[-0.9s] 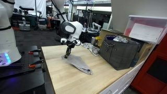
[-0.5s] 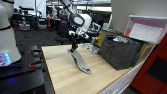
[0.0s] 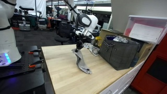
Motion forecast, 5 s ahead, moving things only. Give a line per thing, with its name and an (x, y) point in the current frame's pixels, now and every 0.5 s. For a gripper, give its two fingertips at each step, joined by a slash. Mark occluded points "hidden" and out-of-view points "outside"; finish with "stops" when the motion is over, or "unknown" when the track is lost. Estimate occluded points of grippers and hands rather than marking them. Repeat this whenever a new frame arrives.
grey cloth: (81, 62) (81, 65) (82, 66) (82, 65) stops
gripper: (76, 52)/(76, 52) (76, 57)/(76, 57) (77, 62)/(77, 62) (82, 64)/(82, 63) (92, 65)/(91, 62) (92, 59)/(92, 56) (84, 57)/(85, 54) (80, 63)/(81, 62) (84, 67)/(84, 67) (87, 69)/(87, 69) (91, 68)/(91, 68)

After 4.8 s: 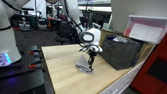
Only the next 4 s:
gripper: (91, 68)/(91, 68) (89, 70)/(89, 70) (91, 67)/(91, 67) (88, 55)/(88, 55) (84, 45)/(84, 45) (81, 37)/(79, 35) (83, 29)/(77, 27) (85, 20)/(78, 19) (86, 16)/(79, 15)

